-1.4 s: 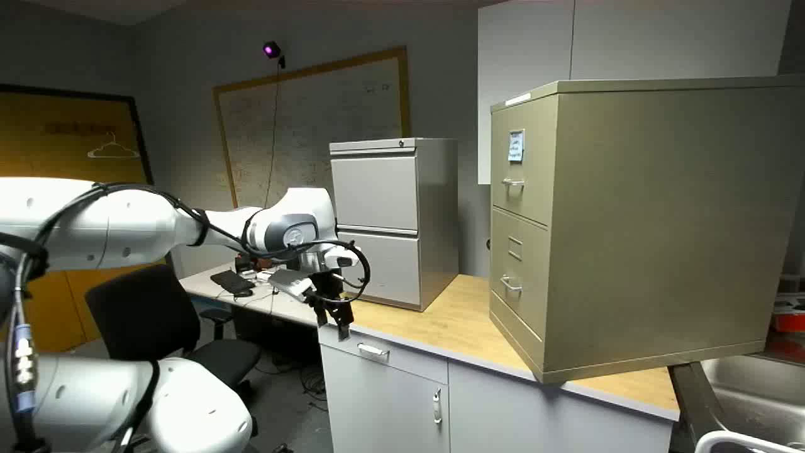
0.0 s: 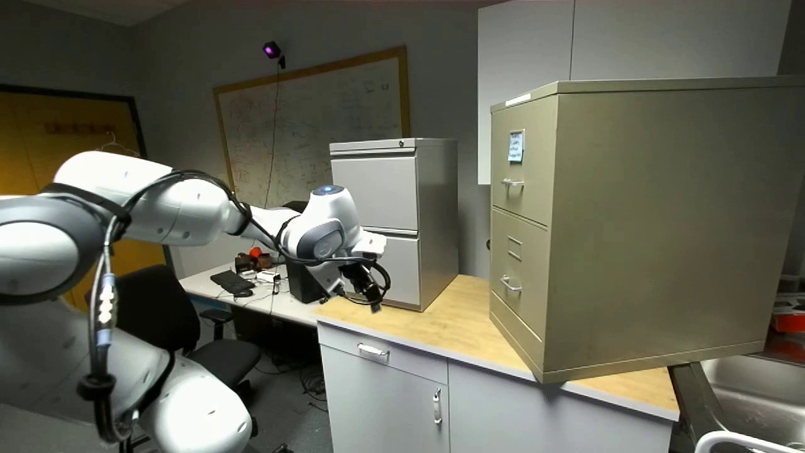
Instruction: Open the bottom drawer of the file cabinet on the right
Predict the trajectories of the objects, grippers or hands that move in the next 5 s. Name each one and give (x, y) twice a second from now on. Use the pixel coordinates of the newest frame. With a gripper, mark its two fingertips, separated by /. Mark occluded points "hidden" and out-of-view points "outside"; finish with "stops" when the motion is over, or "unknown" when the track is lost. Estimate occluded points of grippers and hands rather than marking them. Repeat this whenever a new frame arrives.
gripper: (376, 309)/(360, 293) (427, 296)/(416, 276) (458, 295)/(455, 271) (485, 293)/(487, 268) (495, 307)/(498, 282) (502, 320)/(506, 295) (499, 305)/(504, 280) (508, 296)/(512, 270) (506, 312)/(512, 286) (511, 305)/(512, 288) (510, 292)/(510, 288)

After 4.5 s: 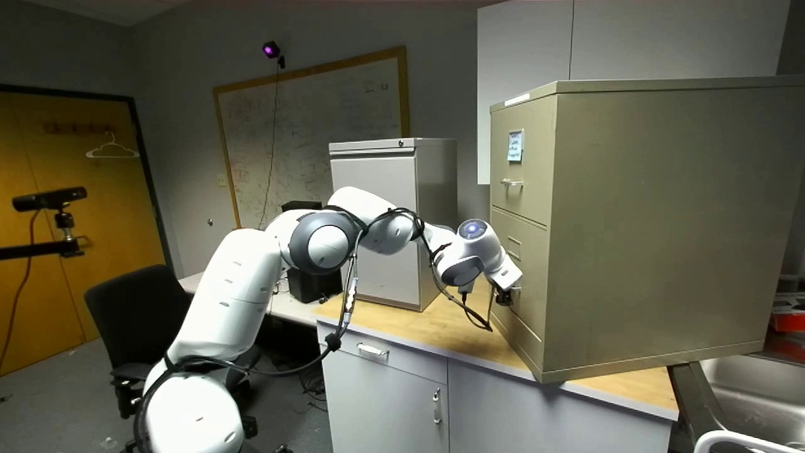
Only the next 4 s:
olive metal file drawer: (518, 274) (516, 275) (507, 278) (491, 282) (474, 286) (461, 288) stops
gripper: (511, 303)/(511, 288) (509, 292)/(509, 289) (489, 294)/(489, 293) (454, 300)/(454, 298) (414, 305)/(414, 303) (388, 308)/(387, 306) (380, 313)/(379, 308) (377, 313)/(374, 296) (362, 290)/(353, 270)

